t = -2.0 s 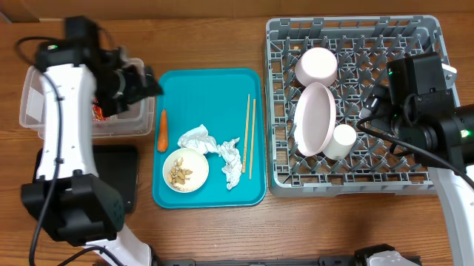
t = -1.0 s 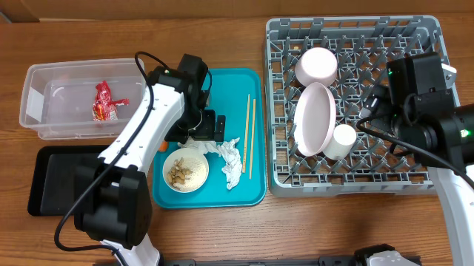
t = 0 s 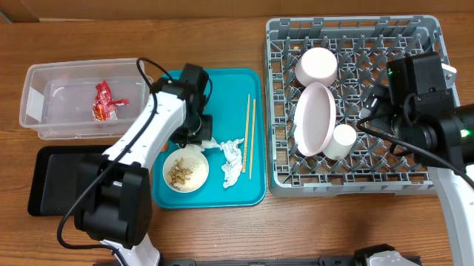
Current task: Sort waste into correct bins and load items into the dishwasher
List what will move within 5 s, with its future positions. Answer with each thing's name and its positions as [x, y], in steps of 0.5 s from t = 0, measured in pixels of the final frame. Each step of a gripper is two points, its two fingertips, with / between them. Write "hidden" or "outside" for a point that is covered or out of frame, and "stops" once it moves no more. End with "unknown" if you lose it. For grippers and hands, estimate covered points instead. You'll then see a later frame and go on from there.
crumpled white napkin: [199, 140] [171, 118] [136, 92] [85, 99] [66, 102] [73, 111] [73, 115] stops
robot's left gripper: [197, 141]/[197, 141] [180, 95]/[180, 95] [112, 83]/[112, 83] [52, 95]/[52, 95] [42, 94]/[44, 92] [41, 104]/[58, 85] [71, 96]/[89, 75] [159, 97]/[192, 85] [214, 116]/[231, 117] [221, 137]/[236, 135] [228, 143]/[243, 142]

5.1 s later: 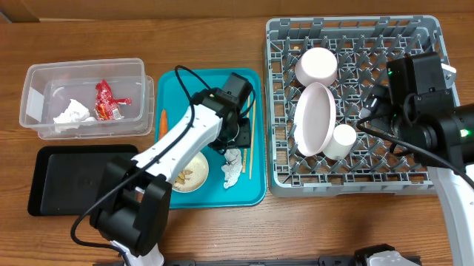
crumpled white napkin: [232, 161] [232, 161] [232, 162] [210, 139] [182, 110] [156, 95] [132, 102] [128, 104] [127, 104] hidden [127, 104]
robot's left gripper: [228, 144]/[244, 142] [226, 143]/[244, 143] [230, 147]/[239, 147] [232, 146]/[232, 146] [204, 93]/[204, 93] [126, 72]/[126, 72] [116, 88]/[118, 87] [109, 96]/[122, 89] [135, 123]/[147, 116] [181, 131]/[188, 130] [210, 146]/[215, 146]

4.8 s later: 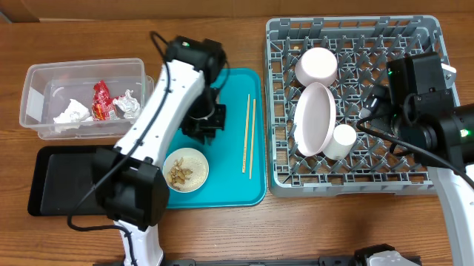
robot's left gripper: [205, 143]/[209, 143] [205, 144]/[212, 144] [197, 136]/[209, 137] [182, 125]/[198, 124] [162, 142]/[171, 141] [162, 142]/[168, 141] [157, 137]/[164, 137] [159, 137]/[165, 136] [158, 136]/[169, 136] stops

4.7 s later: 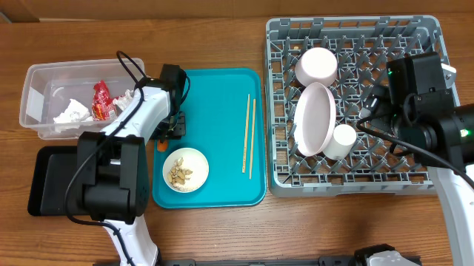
orange carrot: [162, 132] [166, 131] [169, 130] [170, 130] [170, 130] [169, 131] [131, 122] [84, 140] [77, 156] [80, 169] [83, 170]
robot's left gripper: [157, 136]/[169, 136] [161, 138]/[172, 137] [167, 138]/[177, 138] [168, 138]/[177, 138] [168, 138]/[177, 138] [167, 138]/[175, 137] [141, 124]/[149, 121] [82, 148]/[88, 141] [86, 173]/[89, 166] [87, 176]/[88, 169] [91, 177]/[92, 170]

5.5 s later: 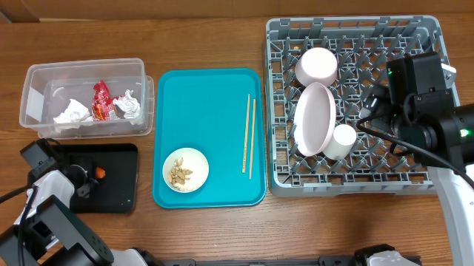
orange carrot: [83, 168] [86, 155] [86, 154] hidden hidden [86, 154] stops
robot's left gripper: [92, 176]/[93, 168] [96, 169]/[98, 153] [84, 156]/[87, 142] [126, 143]/[139, 123] [166, 140]/[176, 133] [198, 146]/[209, 142] [200, 147]/[212, 144] [202, 155]/[213, 152] [202, 162]/[213, 159] [203, 165]/[212, 163] [202, 167]/[211, 166]

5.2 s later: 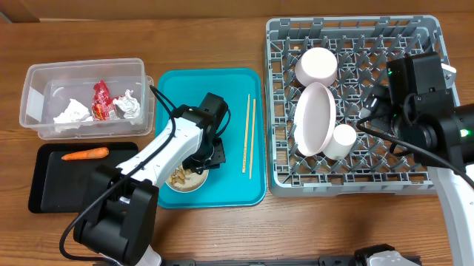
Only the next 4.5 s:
white bowl with food scraps: [185, 170] [185, 170] [183, 170] [169, 165] [153, 162] [128, 163] [107, 164] [101, 160] [111, 155] [120, 148]
robot's left gripper: [203, 168]/[210, 166] [206, 166]/[206, 166] [205, 167]/[205, 167] [192, 158]/[192, 158] [176, 153]/[176, 153] [143, 150]/[143, 150] [123, 151]/[123, 151] [107, 145]/[107, 145] [116, 147]/[116, 147] [124, 142]/[125, 142]

